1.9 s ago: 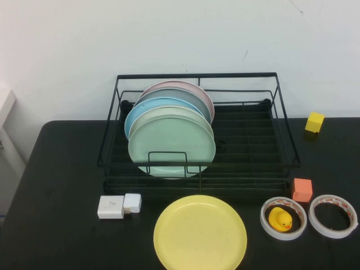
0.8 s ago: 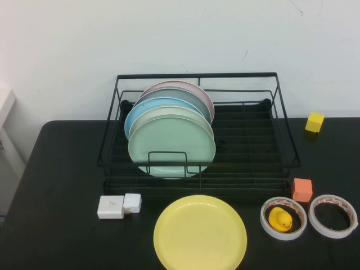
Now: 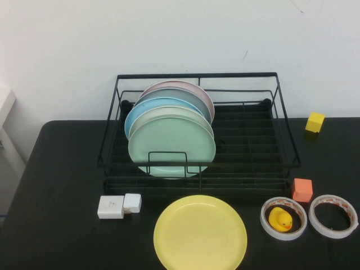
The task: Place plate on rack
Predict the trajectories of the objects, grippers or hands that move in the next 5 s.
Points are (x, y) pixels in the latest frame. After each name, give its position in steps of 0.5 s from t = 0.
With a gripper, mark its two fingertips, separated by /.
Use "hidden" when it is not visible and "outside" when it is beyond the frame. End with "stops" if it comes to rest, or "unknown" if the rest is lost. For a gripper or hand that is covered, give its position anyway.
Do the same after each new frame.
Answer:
robot's left gripper: outside outside outside outside (16, 263)/(16, 263) (16, 260)/(16, 260) stops
robot's right gripper: outside outside outside outside outside (297, 203)/(297, 203) (248, 249)/(257, 249) (228, 241)/(243, 245) (227, 244)/(240, 250) (249, 240)/(263, 243) (242, 241)/(256, 246)

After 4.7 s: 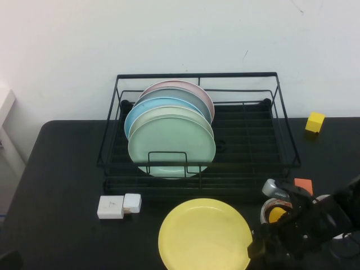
yellow plate: (205, 241) (205, 241) (198, 241) (165, 240) (131, 239) (124, 225) (108, 222) (89, 226) (84, 209) (74, 150) (109, 141)
robot's left gripper: (17, 260)/(17, 260) (18, 259)/(18, 259) (19, 259)/(19, 259) (22, 259)/(25, 258) (15, 268)/(43, 255) (29, 266)/(51, 257) (32, 266)/(55, 259) (45, 266)/(50, 264) (33, 226)/(39, 228) (13, 148)/(20, 153) (95, 96)/(99, 101)
robot's right gripper: (250, 253)/(264, 256) (237, 237)/(251, 242) (237, 245)/(241, 246) (232, 230)/(233, 230) (189, 220)/(189, 219) (188, 191)/(188, 190) (163, 198)/(164, 198) (148, 196)/(148, 196) (130, 186)/(154, 155) (234, 140)/(238, 125) outside

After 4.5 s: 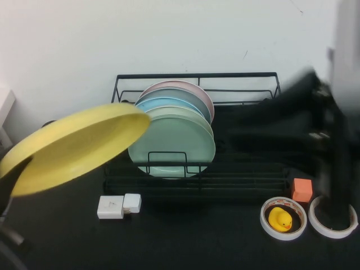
yellow plate: (74, 150) (109, 141) (145, 132) (160, 136) (159, 151) (162, 157) stops
robot's left gripper: (13, 148)/(20, 153) (95, 96)/(99, 101) (115, 101)/(118, 106) (129, 116)/(131, 120) (131, 125)/(134, 134) (131, 113)/(143, 142) (76, 47)/(77, 47) (35, 122)/(35, 122) (47, 209)/(47, 209) (38, 208)/(38, 208) outside
robot's right gripper: (234, 140)/(238, 125) outside outside outside outside outside outside outside outside stops

